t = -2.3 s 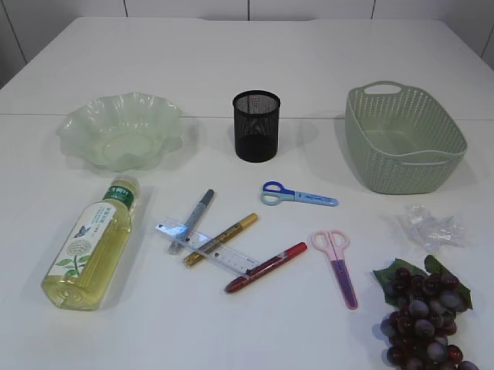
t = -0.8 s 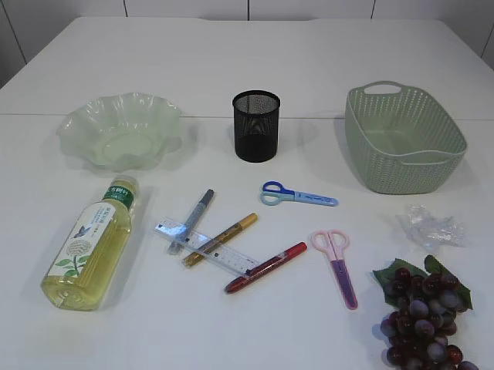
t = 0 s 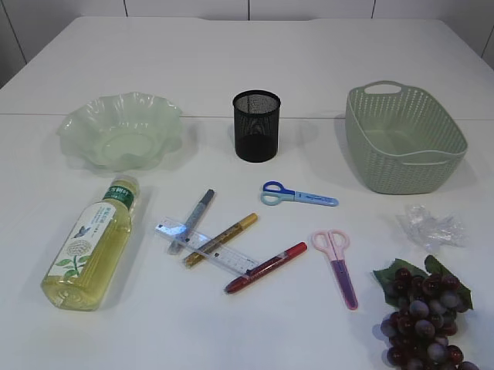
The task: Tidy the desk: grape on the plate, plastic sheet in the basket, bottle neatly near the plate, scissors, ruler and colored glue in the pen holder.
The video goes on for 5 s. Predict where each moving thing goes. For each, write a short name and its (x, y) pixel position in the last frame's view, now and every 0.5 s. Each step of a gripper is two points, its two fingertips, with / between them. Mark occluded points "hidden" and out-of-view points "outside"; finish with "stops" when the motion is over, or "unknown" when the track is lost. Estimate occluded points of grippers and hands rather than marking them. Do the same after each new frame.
robot's right gripper: outside outside outside outside outside (451, 302)/outside (433, 307)/(492, 312) (392, 311)/(454, 318) (392, 325)/(451, 328) (382, 328)/(439, 331) (384, 329)/(434, 331)

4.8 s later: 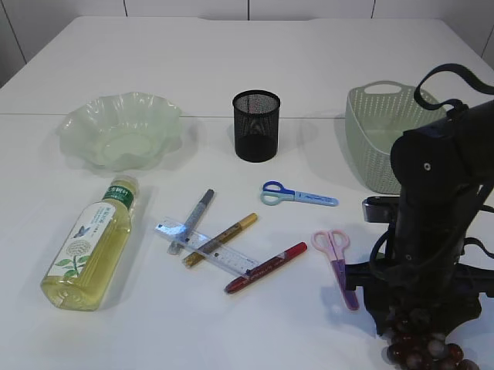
bunch of dark red grapes with leaves: (425, 325) (426, 327) (426, 328) (438, 309) (441, 250) (436, 187) (391, 148) (323, 130) (274, 117) (230, 104) (227, 95)
robot's left gripper: outside outside outside outside outside outside outside outside (64, 179)/(82, 200) (141, 163)/(156, 190) (207, 129)/(223, 162)
robot's right gripper: (382, 332)/(437, 335) (391, 322)/(418, 323) (401, 318)/(418, 319) (422, 292)/(441, 293) (441, 234)/(461, 234) (445, 152)/(465, 153) (408, 116)/(427, 117) (316, 82)/(332, 86) (245, 27)/(261, 40) (227, 1)/(243, 19) outside/(237, 6)

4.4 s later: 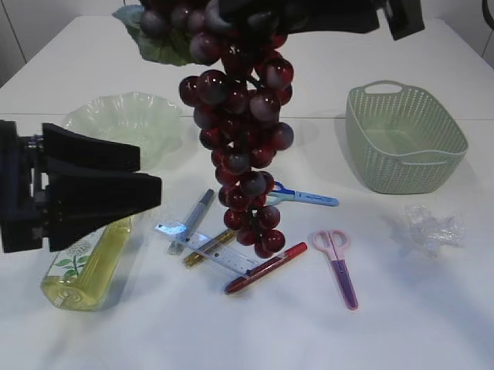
bunch of dark red grapes with leaves: (231, 105) (227, 96) (224, 87) (225, 85) (228, 90) (229, 93) (227, 120) (202, 143) (155, 134) (115, 96) (74, 59)
robot's left gripper: (129, 159)/(146, 184) (200, 132)/(216, 165) (244, 109)/(262, 140) (255, 117)/(262, 130) (260, 123)/(263, 129) (262, 125)/(264, 130) (261, 125)/(264, 129) (237, 130)/(242, 132) (164, 124)/(170, 126) (91, 32)/(98, 33) (72, 15)/(79, 15)
robot's right gripper: (228, 3)/(244, 21) outside/(237, 8) outside outside outside outside/(239, 10) outside/(264, 27) (251, 48)/(300, 64) (278, 93)/(327, 101) (301, 117)/(350, 119) (304, 120)/(353, 121)

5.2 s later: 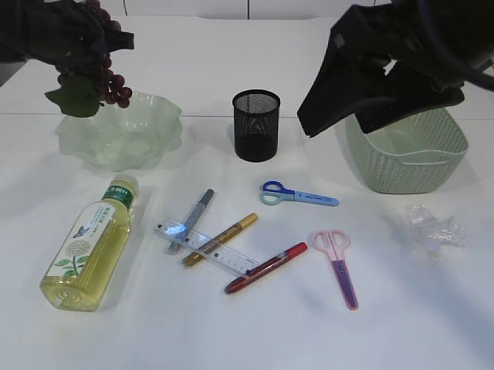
bunch of dark red grapes with leaves: (90, 63) (98, 88) (116, 119) (122, 120) (130, 120) stops
robot's left gripper: (95, 36)/(102, 36) (108, 66)/(113, 66) (112, 91)/(128, 89) (101, 91)/(126, 89) (120, 49)/(144, 48) (172, 90)/(186, 93) (97, 147)/(121, 143) (31, 111)/(64, 108) (0, 77)/(35, 72) (5, 76)/(40, 71) (38, 80)/(72, 76)
robot's right gripper: (308, 122)/(356, 122) (313, 125)/(361, 123) (313, 125)/(361, 123) (314, 127)/(362, 125) (318, 136)/(367, 133) (324, 146)/(372, 142) (324, 147)/(372, 143) (382, 144)/(435, 131) (428, 213)/(485, 196) outside (457, 223)/outside

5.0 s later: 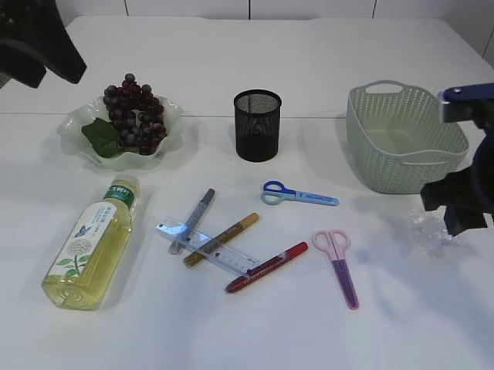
crumpled clear plastic sheet: (433, 229) (433, 229) (433, 229) (433, 229) (433, 229) (433, 230) (434, 232) (438, 233) (439, 246) (441, 256) (440, 207)
robot's left gripper: (38, 80)/(72, 76) (44, 81)/(77, 77) (43, 81)/(76, 77) (43, 81)/(76, 77) (43, 81)/(77, 77) (44, 81)/(77, 77) (44, 81)/(77, 77) (52, 81)/(84, 75) stops
robot's right gripper: (457, 223)/outside (434, 225)/(473, 220) (433, 222)/(482, 222) (436, 221)/(475, 217) (424, 226)/(458, 220) (420, 225)/(453, 217) (418, 233)/(451, 225) (425, 232)/(442, 228) (441, 241)/(442, 241) (432, 259)/(433, 259) (449, 229)/(450, 229)

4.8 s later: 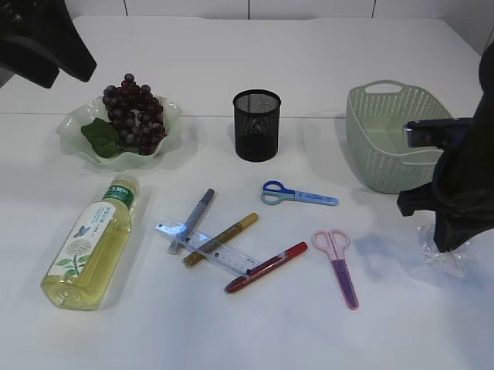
crumpled clear plastic sheet: (447, 250) (433, 160) (421, 92) (415, 94) (416, 99) (417, 119) (409, 144) stops
robot's left gripper: (53, 80)/(84, 74) (53, 80)/(84, 74) (57, 80)/(87, 73) (58, 80)/(88, 73) (59, 80)/(89, 73) (60, 79)/(89, 72) (28, 83)/(67, 79) (28, 100)/(74, 94) (62, 165)/(103, 161) (70, 206)/(109, 205) (74, 231)/(114, 231)
robot's right gripper: (441, 247)/(442, 247) (443, 166)/(444, 166) (416, 81)/(417, 81) (414, 89)/(415, 89) (417, 93)/(418, 93) (404, 95)/(432, 93) (403, 102)/(437, 101) (388, 105)/(423, 109) (420, 113)/(463, 120) (460, 94)/outside (460, 88)/outside

